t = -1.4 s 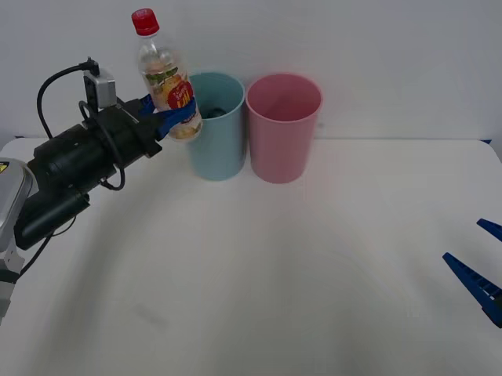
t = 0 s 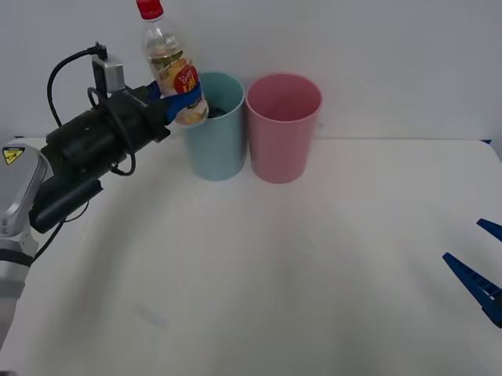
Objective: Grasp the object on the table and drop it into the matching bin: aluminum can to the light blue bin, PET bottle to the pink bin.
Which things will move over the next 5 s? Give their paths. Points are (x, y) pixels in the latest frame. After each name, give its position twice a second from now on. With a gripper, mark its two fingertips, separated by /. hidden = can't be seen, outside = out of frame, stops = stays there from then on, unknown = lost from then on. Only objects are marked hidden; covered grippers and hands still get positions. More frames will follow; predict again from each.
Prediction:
PET bottle with red cap: (175, 64) (217, 49) (259, 36) (274, 32) (280, 51) (274, 104) (272, 135) stops
robot's left gripper: (194, 78)/(186, 75) (225, 57)/(217, 54) (271, 52)/(262, 49) (293, 45)/(285, 42) (300, 44)/(280, 38) (311, 44)/(267, 35) (295, 36)/(253, 29) (241, 37)/(205, 31) (130, 79)/(95, 64) (61, 153)/(25, 128) (35, 234)/(2, 196)

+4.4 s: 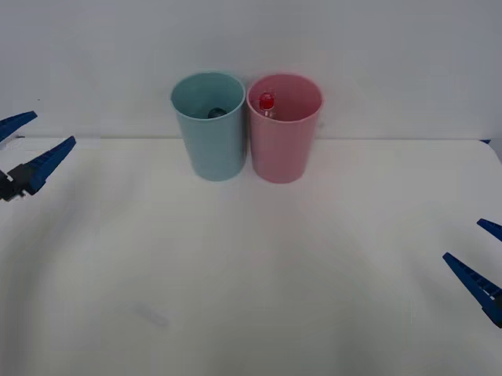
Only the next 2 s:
robot's left gripper: (68, 138)/(32, 114) (39, 220)/(6, 183) (22, 265)/outside (19, 268)/outside (21, 268)/outside

